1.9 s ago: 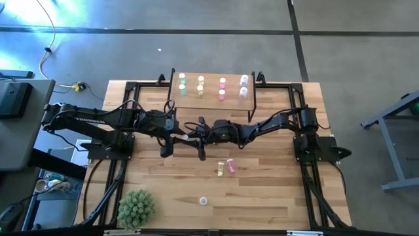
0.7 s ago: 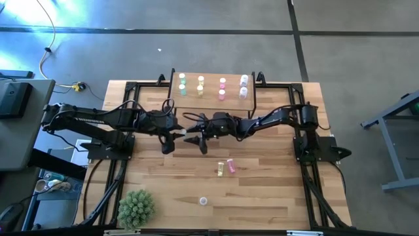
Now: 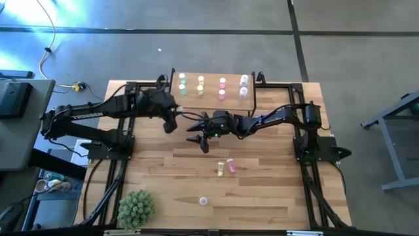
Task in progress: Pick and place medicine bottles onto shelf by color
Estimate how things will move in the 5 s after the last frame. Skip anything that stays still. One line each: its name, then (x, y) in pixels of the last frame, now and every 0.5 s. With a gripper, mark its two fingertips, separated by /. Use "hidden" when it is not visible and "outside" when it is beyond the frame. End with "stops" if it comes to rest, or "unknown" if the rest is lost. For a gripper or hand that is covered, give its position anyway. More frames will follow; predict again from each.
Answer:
green bottle with white cap: (181, 111) (181, 106) (181, 100) stops
robot's left gripper: (180, 107)/(182, 112) (178, 97)/(180, 101) (180, 96)/(183, 99) (180, 95)/(183, 99) (181, 93)/(184, 99) (178, 89)/(182, 95) (182, 98)/(184, 106) (190, 121)/(191, 129) (190, 131)/(191, 139) (192, 136)/(193, 144) (192, 137)/(193, 144)
robot's right gripper: (186, 139)/(187, 132) (192, 126)/(193, 118) (195, 122)/(197, 115) (195, 123)/(197, 115) (196, 123)/(197, 115) (200, 124)/(202, 116) (217, 131)/(219, 124) (230, 145)/(235, 139) (235, 158)/(241, 154) (229, 168)/(236, 164) (229, 171)/(236, 167)

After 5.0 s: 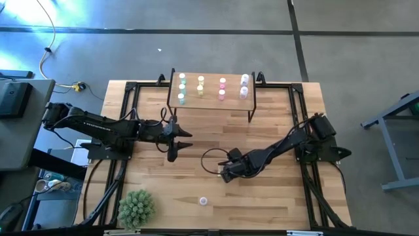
pink bottle with white cap: hidden hidden (223, 152) (216, 147) (210, 148) (207, 148) (206, 148) (205, 148) stops
robot's left gripper: (192, 137)/(193, 144) (192, 137)/(193, 145) (195, 138)/(195, 146) (207, 142)/(205, 151) (208, 142)/(205, 151) (208, 145)/(205, 153) (207, 147)/(206, 151) (208, 148)/(207, 153) (209, 144)/(208, 149) stops
robot's right gripper: (229, 171)/(236, 167) (231, 169)/(233, 168) (223, 156)/(225, 153) (214, 153)/(215, 148) (208, 150)/(209, 145) (203, 150)/(205, 146) (203, 151)/(204, 146) (204, 152)/(206, 144) (212, 149)/(214, 138) (209, 140)/(211, 130) (202, 147)/(203, 137)

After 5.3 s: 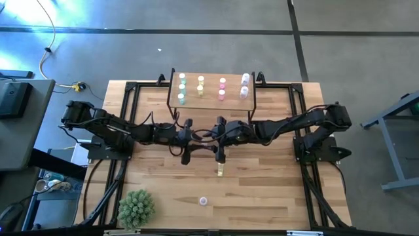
pink bottle with white cap: (205, 144) (205, 143) (205, 142) (206, 142) (212, 134) (224, 112) (226, 109) (224, 107) (221, 105) (221, 101) (221, 101)
robot's right gripper: (202, 147)/(203, 137) (203, 147)/(204, 137) (203, 145)/(204, 138) (203, 144)/(204, 139) (208, 136)/(208, 131) (222, 108)/(224, 104) (223, 108)/(225, 105) (219, 104)/(221, 100) stops

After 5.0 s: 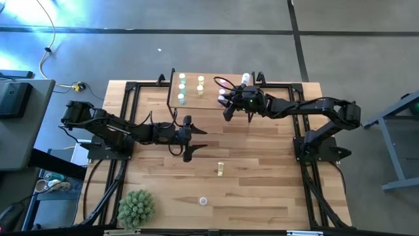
robot's left gripper: (207, 134)/(208, 145) (207, 134)/(208, 145) (207, 135)/(207, 145) (206, 135)/(206, 146) (201, 138)/(202, 149) (197, 157)/(196, 168) (192, 170)/(190, 181) (190, 173)/(187, 185) stops
robot's right gripper: (218, 101)/(221, 98) (218, 103)/(221, 98) (219, 101)/(222, 97) (221, 106)/(224, 101) (220, 137)/(222, 130) (225, 161)/(225, 153) (221, 180)/(219, 169) (209, 200)/(206, 188) (202, 211)/(198, 199) stops

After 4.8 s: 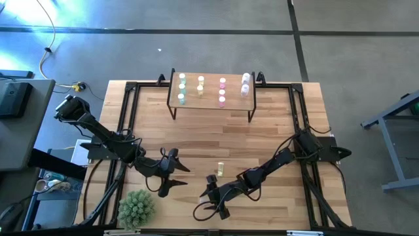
white medicine bottle: (204, 201) (204, 199) (211, 181) (221, 151) (241, 120) (257, 107) (247, 104) stops
robot's left gripper: (190, 172)/(188, 184) (190, 172)/(188, 184) (190, 172)/(188, 184) (191, 171)/(188, 183) (196, 152)/(196, 164) (198, 142)/(199, 153) (199, 136)/(201, 146) stops
robot's right gripper: (204, 209)/(201, 198) (203, 206)/(202, 201) (203, 188)/(203, 182) (214, 154)/(215, 148) (235, 119)/(238, 114) (251, 106)/(254, 101) (243, 104)/(246, 100) (242, 102)/(245, 98) stops

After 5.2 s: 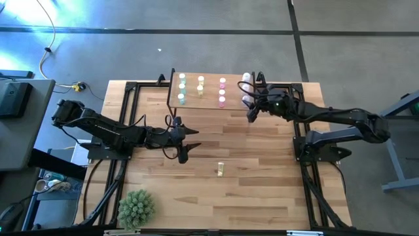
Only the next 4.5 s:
yellow bottle with white cap: (221, 169) (221, 169) (221, 169) hidden hidden hidden hidden hidden (218, 163) (214, 154)
robot's left gripper: (199, 133)/(201, 143) (198, 133)/(201, 143) (200, 134)/(201, 144) (196, 136)/(197, 146) (195, 136)/(196, 146) (195, 136)/(196, 146) (195, 136)/(196, 146) (195, 136)/(196, 146) (195, 139)/(196, 149) (201, 143)/(200, 154)
robot's right gripper: (243, 100)/(247, 94) (241, 113)/(244, 106) (237, 131)/(240, 123) (226, 148)/(231, 142) (220, 172)/(225, 168) (219, 175)/(226, 172) (219, 173)/(225, 170) (222, 172)/(227, 170) (223, 172)/(225, 170) (216, 156)/(218, 153)

